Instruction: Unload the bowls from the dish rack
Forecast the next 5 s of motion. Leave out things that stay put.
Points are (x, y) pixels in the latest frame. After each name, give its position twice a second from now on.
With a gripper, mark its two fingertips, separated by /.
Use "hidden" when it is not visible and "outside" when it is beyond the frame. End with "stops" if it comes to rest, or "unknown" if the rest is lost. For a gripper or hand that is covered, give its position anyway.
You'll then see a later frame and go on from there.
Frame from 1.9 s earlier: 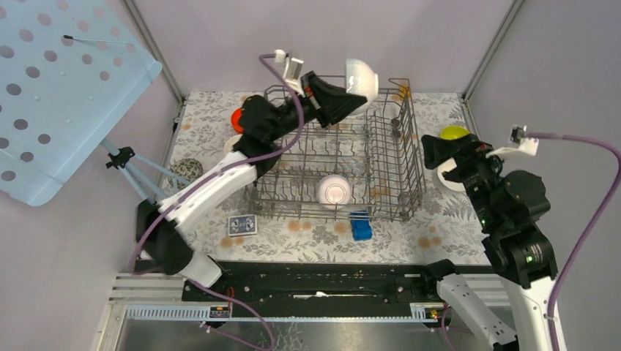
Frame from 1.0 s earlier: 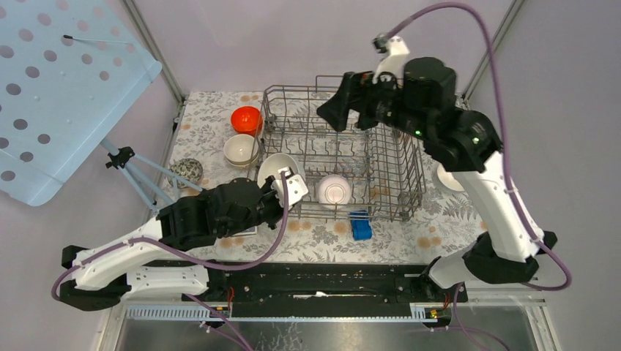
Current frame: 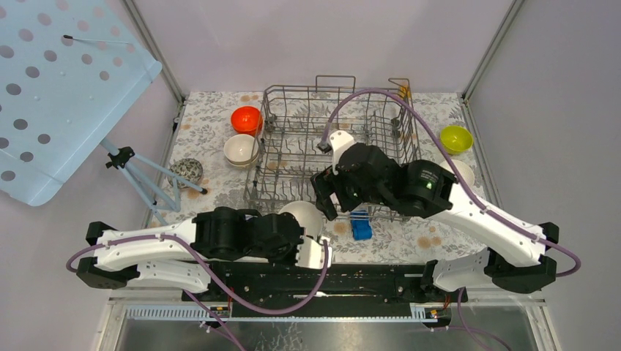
large white bowl: (302, 223) (305, 233) (305, 233) (306, 234) (316, 224) (326, 214) (336, 203) (379, 153) (444, 104) (472, 114) (462, 149)
robot's left gripper: (300, 249)/(300, 251) (298, 261)/(298, 263) (300, 259)/(299, 260) (302, 258)/(302, 260) (306, 223)/(307, 260) (307, 209)/(322, 245) (304, 196)/(333, 213) (301, 198)/(328, 200) (294, 209)/(318, 207) (292, 214)/(315, 212) (296, 220)/(319, 219)
robot's right gripper: (317, 204)/(340, 187) (314, 222)/(332, 207) (314, 224)/(326, 214) (317, 221)/(320, 218) (329, 215)/(329, 215) (347, 199)/(347, 199) (356, 192)/(356, 192) (389, 153)/(389, 153) (469, 94)/(469, 94) (486, 141)/(486, 141) (478, 167)/(478, 167)

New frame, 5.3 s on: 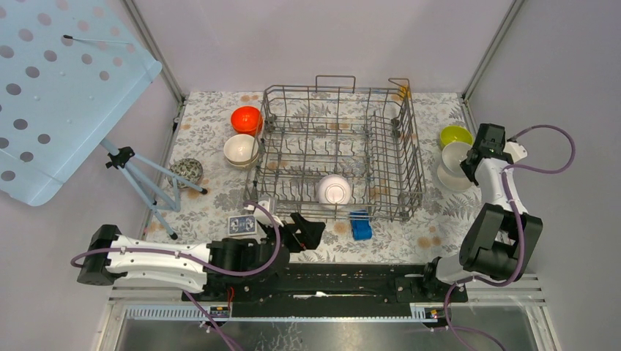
robot's left gripper: (299, 224)/(323, 222) (299, 226)/(323, 224) (300, 228)/(324, 225) (301, 229)/(325, 227) (303, 231)/(328, 229) (305, 232)/(329, 231) (306, 232)/(331, 231) (307, 232)/(332, 232) (309, 232)/(334, 233) (306, 228)/(332, 229) (276, 223)/(305, 221)
robot's right gripper: (472, 175)/(472, 176) (471, 179)/(471, 180) (469, 182)/(469, 182) (467, 183)/(468, 185) (465, 180)/(470, 187) (465, 176)/(472, 187) (468, 181)/(469, 184) (466, 185)/(467, 186) (463, 172)/(474, 190) (440, 107)/(460, 126) (402, 125)/(429, 137)

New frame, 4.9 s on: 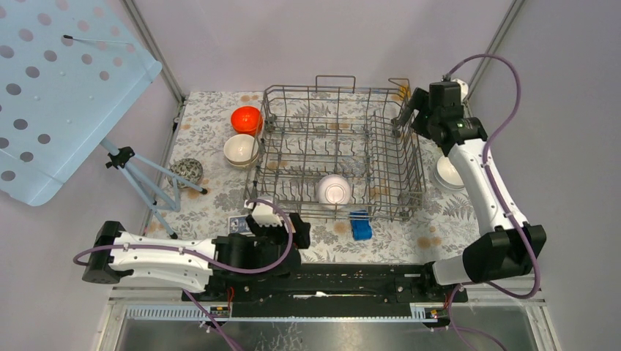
small pinkish-white bowl: (334, 191) (334, 191) (334, 190) (335, 188) (339, 183) (339, 177) (336, 170) (336, 169) (333, 168) (325, 168) (317, 167)
wire dish rack: (338, 151) (338, 151) (342, 152) (350, 153) (359, 151) (361, 148) (361, 143) (361, 143) (360, 143) (356, 144) (353, 144)
blue sponge: (360, 226) (360, 226) (361, 228) (362, 230) (362, 230) (361, 230) (361, 230) (361, 230) (358, 229) (350, 228) (342, 227)
robot's left gripper: (279, 224)/(308, 223) (275, 208)/(303, 204) (284, 204)/(311, 199) (289, 203)/(317, 199) (296, 197)/(324, 194) (291, 192)/(318, 187) (291, 181)/(316, 173) (311, 193)/(335, 184) (327, 185)/(339, 179) (321, 178)/(325, 176) (306, 175)/(310, 174)
robot's right gripper: (403, 119)/(430, 132) (410, 144)/(419, 148) (413, 154)/(418, 156) (418, 167)/(424, 169) (423, 172)/(428, 175) (420, 168)/(426, 172) (398, 164)/(417, 175) (399, 157)/(422, 170) (401, 161)/(424, 173) (397, 159)/(419, 170) (390, 153)/(411, 162)

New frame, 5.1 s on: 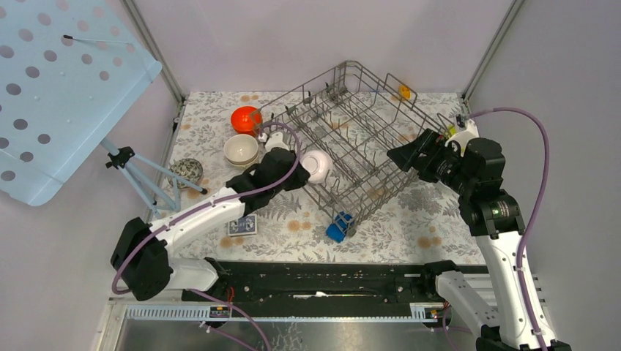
wire dish rack: (352, 144) (349, 154) (353, 158) (366, 162) (362, 159) (357, 159) stops
blue sponge: (340, 227) (326, 238) (320, 241) (319, 236) (310, 232) (304, 231) stops
robot's left gripper: (304, 176)/(309, 175) (292, 185)/(297, 185) (292, 184)/(296, 184) (299, 173)/(304, 173) (289, 168)/(293, 168) (284, 168)/(286, 168) stops
robot's right gripper: (389, 151)/(409, 159) (390, 138)/(410, 148) (359, 131)/(379, 137) (334, 134)/(356, 137) (327, 144)/(348, 147) (310, 155)/(331, 156) (306, 155)/(328, 157) (309, 161)/(332, 163) (302, 158)/(326, 156) (302, 162)/(326, 161) (302, 164)/(326, 165)

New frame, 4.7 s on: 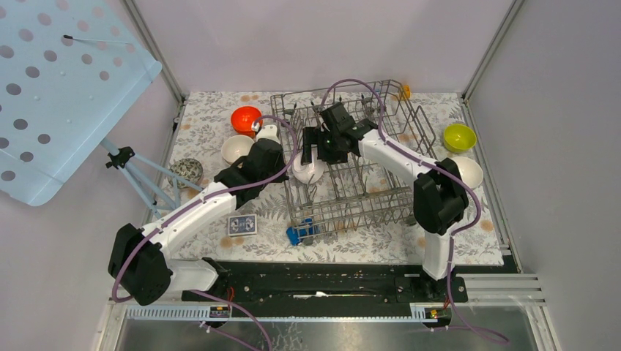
small pinkish-white bowl: (309, 167) (308, 167) (307, 167) (307, 167) (305, 156) (323, 130) (338, 118) (341, 130) (335, 134) (329, 140) (322, 151)
blue sponge: (303, 231) (302, 231) (300, 232) (299, 232) (299, 232) (299, 231) (299, 227) (300, 220) stops
robot's left gripper: (283, 168)/(285, 168) (283, 169)/(285, 169) (281, 169)/(283, 169) (280, 169)/(282, 169) (280, 169)/(282, 169) (280, 169)/(283, 169) (286, 161)/(287, 161) (288, 152)/(289, 152) (277, 147)/(301, 144) (265, 150)/(290, 144) (267, 159)/(286, 149)
robot's right gripper: (302, 163)/(327, 163) (303, 164)/(324, 165) (303, 164)/(320, 166) (304, 163)/(320, 165) (303, 153)/(319, 155) (318, 126)/(335, 127) (343, 120)/(363, 113) (346, 145)/(365, 131) (345, 144)/(363, 128) (332, 152)/(348, 131) (326, 162)/(341, 142)

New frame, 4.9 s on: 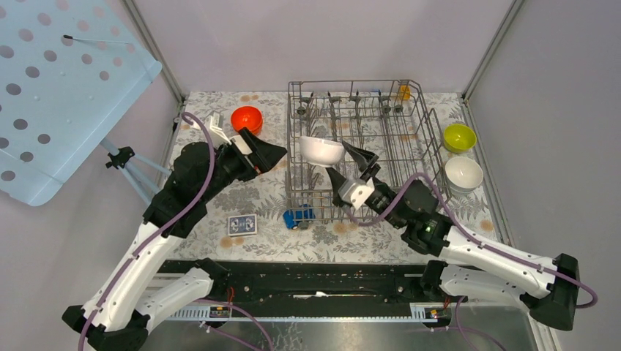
small pinkish-white bowl: (322, 151) (318, 149) (312, 151) (302, 159) (298, 162) (293, 166) (280, 161) (260, 149) (240, 137) (244, 165) (252, 176)
robot's left gripper: (265, 158)/(285, 148) (273, 156)/(285, 143) (282, 146)/(292, 126) (277, 152)/(294, 138) (281, 162)/(290, 156) (283, 165)/(283, 165) (282, 164)/(282, 164) (279, 149)/(279, 149) (226, 125)/(227, 125) (227, 171)/(227, 170) (234, 182)/(234, 182)
robot's right gripper: (326, 162)/(342, 142) (322, 158)/(334, 144) (318, 164)/(326, 152) (309, 172)/(314, 161) (305, 175)/(310, 165) (303, 179)/(306, 170) (303, 178)/(307, 168) (296, 190)/(302, 174) (279, 220)/(292, 190) (285, 216)/(314, 189) (293, 217)/(323, 197)

